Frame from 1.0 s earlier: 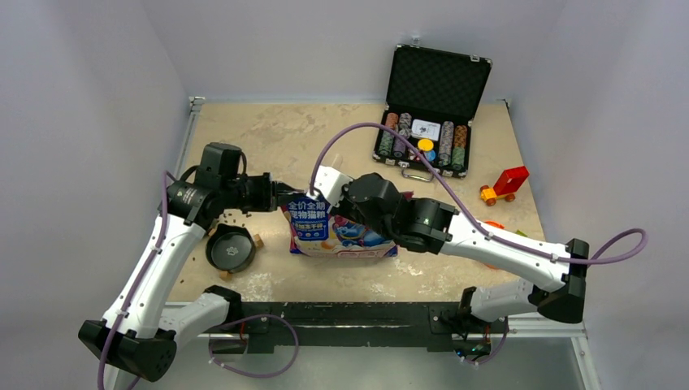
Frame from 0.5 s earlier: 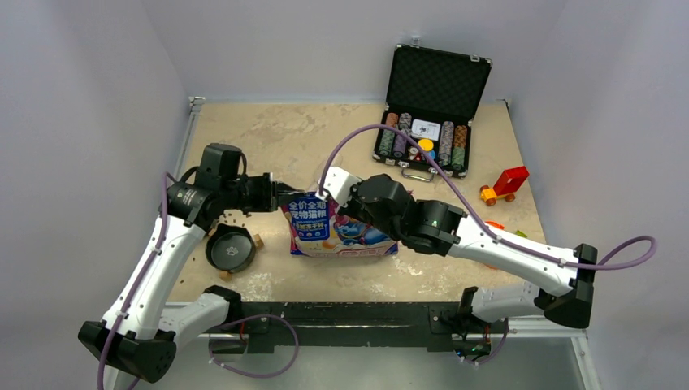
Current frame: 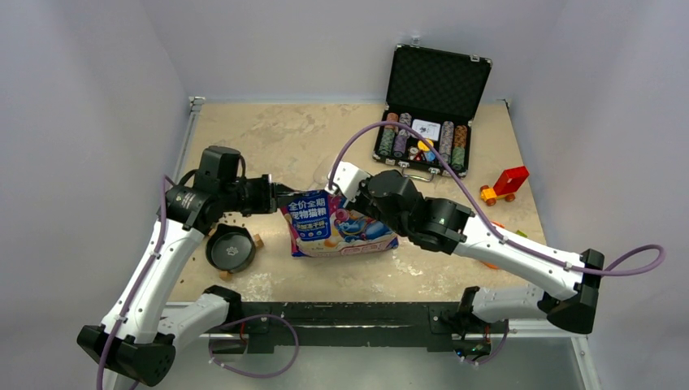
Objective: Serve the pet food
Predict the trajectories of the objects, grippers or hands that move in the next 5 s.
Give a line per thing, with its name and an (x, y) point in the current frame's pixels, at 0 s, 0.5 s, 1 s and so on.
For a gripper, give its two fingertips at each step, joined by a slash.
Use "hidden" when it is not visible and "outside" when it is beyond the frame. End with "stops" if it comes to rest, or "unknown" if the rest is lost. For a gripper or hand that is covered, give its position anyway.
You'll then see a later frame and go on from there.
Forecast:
robot's left gripper: (300, 194)/(300, 194) (301, 194)/(301, 194) (301, 194)/(301, 194) (301, 195)/(301, 195) (292, 207)/(291, 190) (291, 198)/(291, 198) stops
robot's right gripper: (360, 184)/(360, 183) (377, 180)/(378, 178) (382, 179)/(383, 178) (400, 178)/(400, 177) (400, 180)/(416, 164) (321, 208)/(329, 186) (297, 198)/(297, 197) (305, 196)/(306, 193) (320, 192)/(320, 192) (334, 190)/(334, 190) (338, 191)/(338, 190)

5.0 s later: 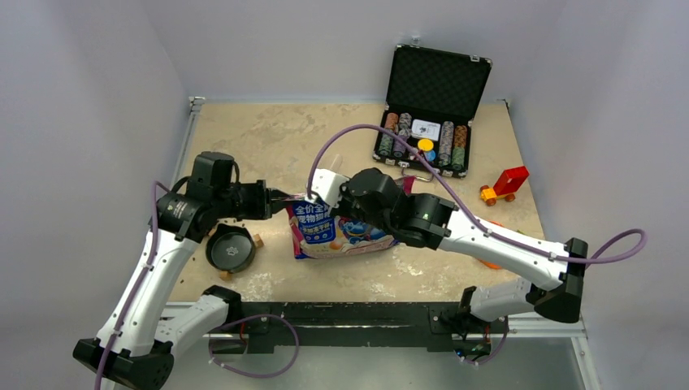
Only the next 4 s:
colorful pet food bag: (346, 222) (346, 223) (346, 225) (346, 226) (353, 222) (383, 219) (416, 223) (424, 224) (424, 224)
robot's left gripper: (296, 199)/(296, 199) (296, 199)/(296, 199) (293, 205)/(293, 205) (292, 205)/(292, 205) (297, 203)/(297, 203) (339, 190)/(339, 190) (359, 182)/(363, 165) (328, 158)/(331, 132) (228, 90)/(243, 56)
robot's right gripper: (341, 190)/(342, 189) (350, 189)/(350, 189) (389, 189)/(409, 163) (392, 182)/(398, 174) (404, 184)/(404, 183) (448, 187)/(448, 187) (484, 209)/(485, 208) (488, 183)/(523, 176) (539, 143)/(584, 144)

